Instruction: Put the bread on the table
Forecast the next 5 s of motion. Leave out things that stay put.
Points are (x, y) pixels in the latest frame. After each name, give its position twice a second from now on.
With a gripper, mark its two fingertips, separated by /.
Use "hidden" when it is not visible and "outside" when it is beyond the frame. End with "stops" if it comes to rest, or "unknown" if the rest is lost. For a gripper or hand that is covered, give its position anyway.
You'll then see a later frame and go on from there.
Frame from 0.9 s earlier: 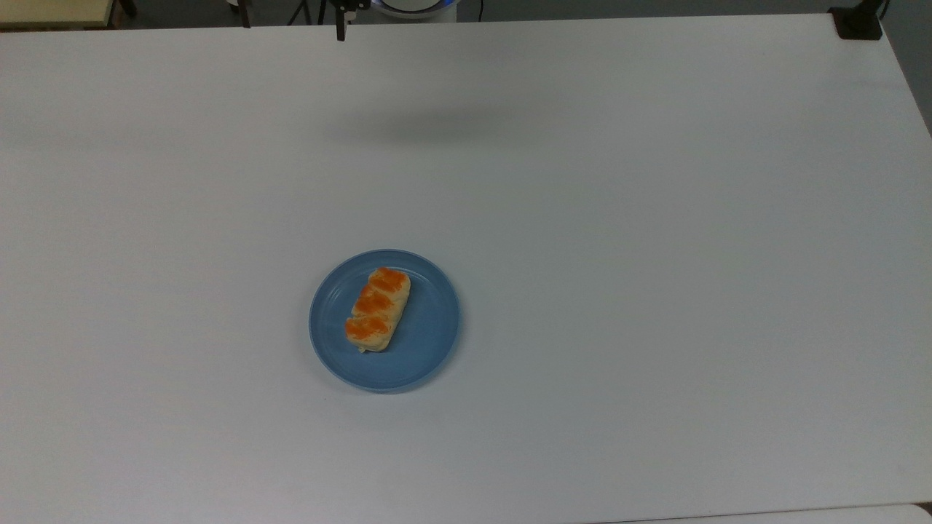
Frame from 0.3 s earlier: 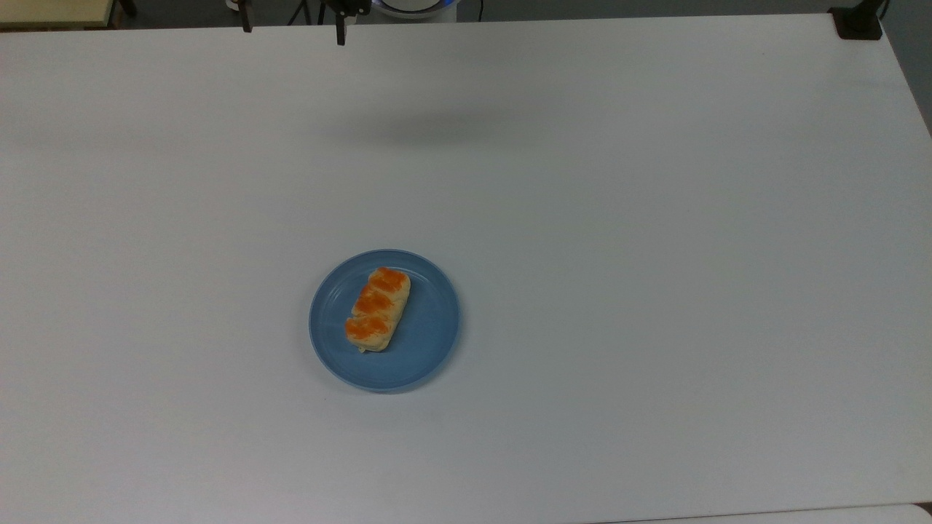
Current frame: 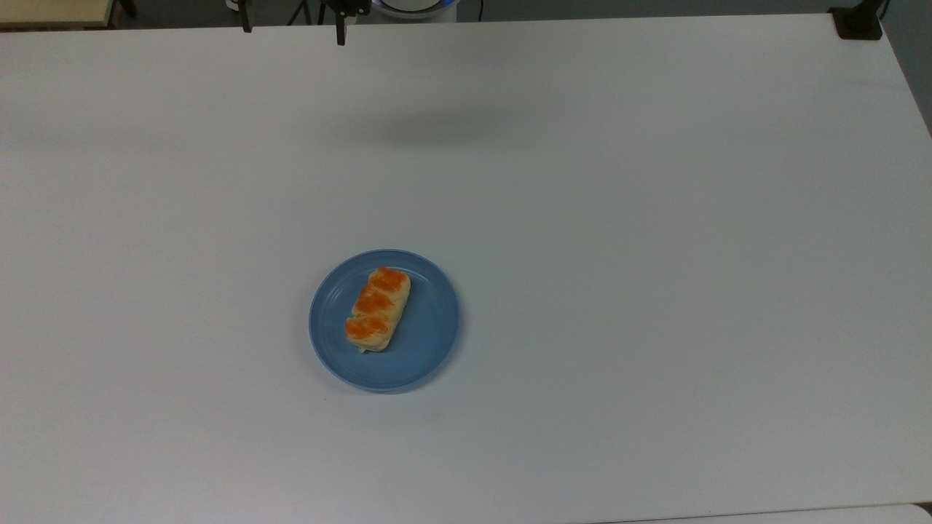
golden bread loaf: (379, 309) (379, 309) (379, 309) (379, 309) (379, 309) (379, 309) (379, 310) (452, 258) (529, 233) (549, 238) (549, 239)
gripper: (253, 31)/(339, 44) (254, 58)/(338, 70) (254, 111)/(335, 123) (300, 215)/(368, 236) (335, 269)/(397, 290) (359, 291)/(417, 310) (368, 299)/(402, 310) (408, 242)/(446, 249) (516, 215)/(553, 217) (528, 229)/(566, 231) (513, 220)/(575, 225)

